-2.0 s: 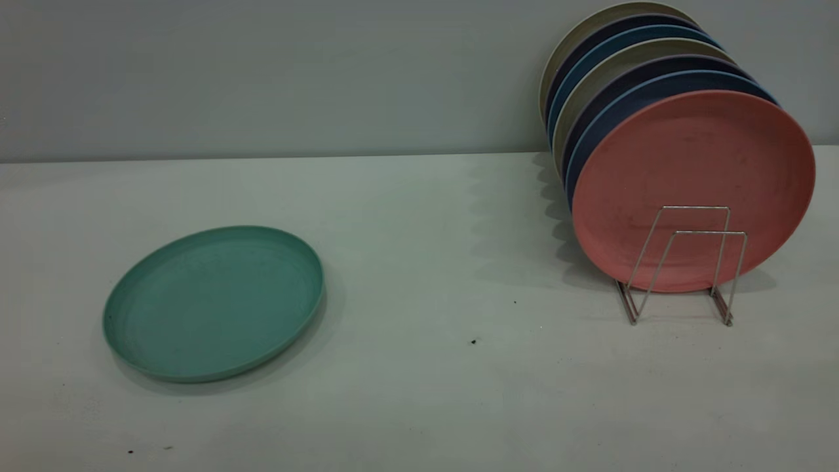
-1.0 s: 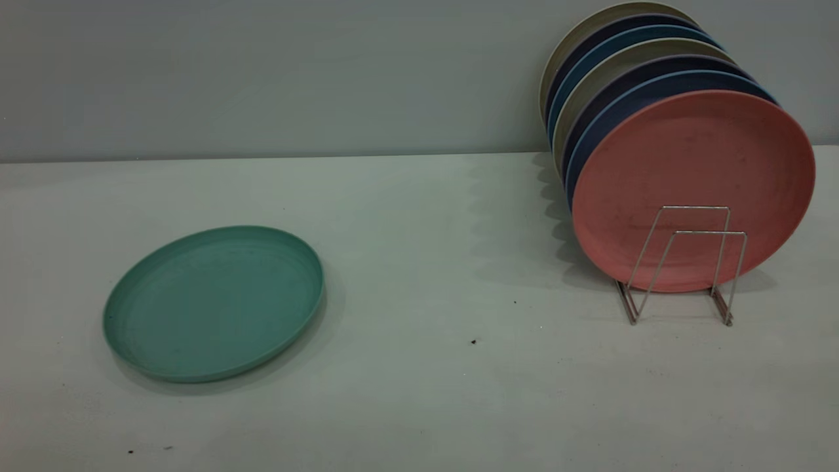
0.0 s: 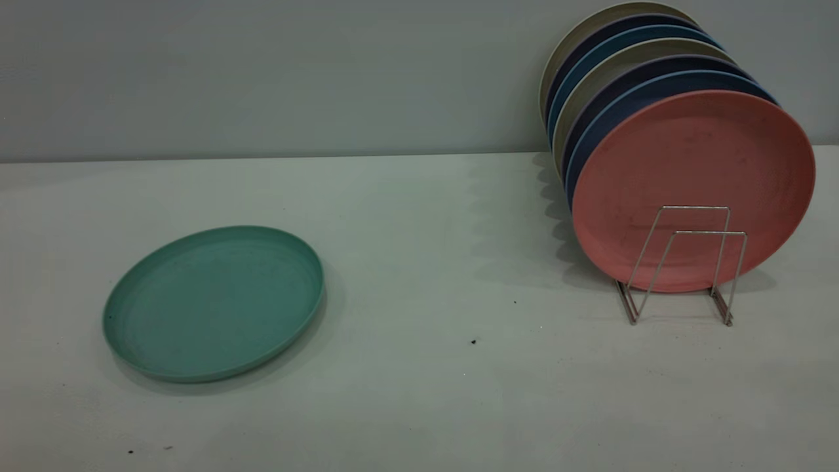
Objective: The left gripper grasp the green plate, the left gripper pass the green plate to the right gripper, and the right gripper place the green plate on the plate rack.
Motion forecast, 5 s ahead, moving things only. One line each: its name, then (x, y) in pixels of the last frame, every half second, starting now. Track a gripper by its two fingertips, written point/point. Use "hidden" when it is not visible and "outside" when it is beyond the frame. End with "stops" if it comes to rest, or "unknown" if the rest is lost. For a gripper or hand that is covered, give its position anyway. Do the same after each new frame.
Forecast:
green plate: (214, 303) (214, 303) (214, 303) (214, 303) (214, 303) (214, 303) (214, 303) (215, 299) (218, 292) (223, 283) (292, 211)
robot's left gripper: outside outside outside outside outside (72, 259)/(126, 232) (62, 337)/(109, 303) (96, 357)/(134, 325) (122, 347)/(132, 338) (125, 308)/(126, 307) (190, 213)/(191, 212)
robot's right gripper: outside outside outside outside outside outside outside outside outside outside (733, 146)/(754, 154)

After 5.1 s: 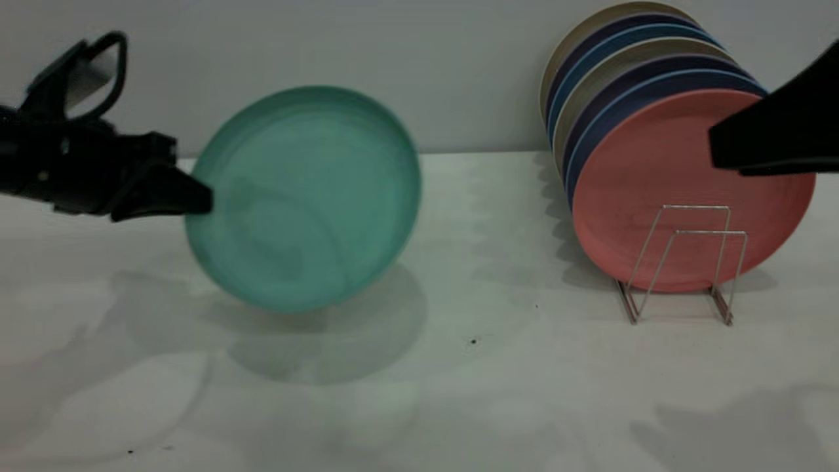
green plate: (303, 199) (411, 225) (483, 241) (511, 247) (530, 252) (549, 257) (607, 213) (667, 167) (720, 126) (735, 107) (742, 100)
robot's left gripper: (204, 201)/(205, 201) (308, 215)/(309, 214) (372, 231)/(373, 230) (418, 242)/(419, 241) (423, 242)/(426, 241) (414, 245)/(451, 222) (262, 250)/(280, 217) (109, 282)/(146, 253) (102, 285)/(141, 257) stops
robot's right gripper: (718, 146)/(739, 154) (651, 197)/(668, 205) (631, 227)/(646, 236) (630, 226)/(644, 235) (639, 232)/(646, 236) (640, 232)/(644, 235) (653, 249)/(657, 249) (699, 171)/(700, 165) (781, 40)/(780, 33) (780, 20)/(780, 12) (782, 8)/(782, 0)

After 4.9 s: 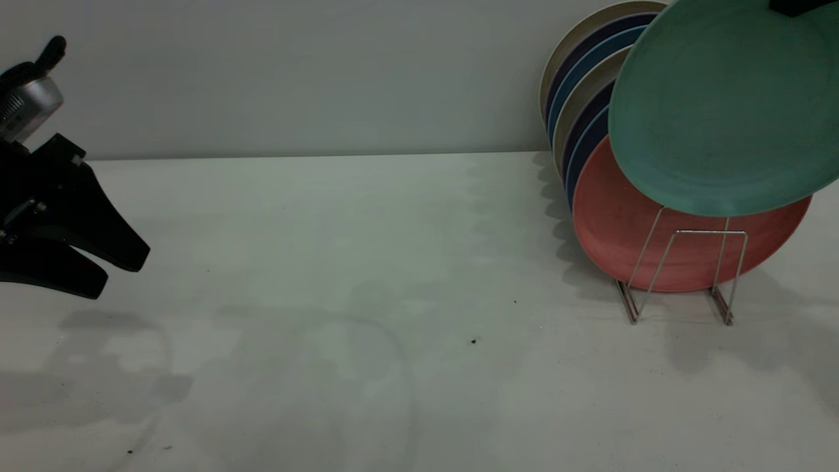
green plate: (743, 96) (738, 120) (732, 138) (720, 148) (708, 152) (713, 165) (704, 216) stops
robot's left gripper: (100, 282)/(139, 256) (100, 282)/(139, 256) (100, 282)/(139, 255) (100, 282)/(139, 255) (100, 282)/(139, 255) (101, 280)/(141, 254) (102, 280)/(141, 253) (96, 282)/(136, 257) (11, 238)/(60, 223) outside outside
robot's right gripper: (782, 7)/outside (772, 40)/(772, 33) (761, 65)/(761, 57) (747, 84)/(746, 69) (740, 97)/(738, 78) (739, 101)/(737, 78) (728, 90)/(729, 63) (712, 79)/(735, 76) outside outside outside

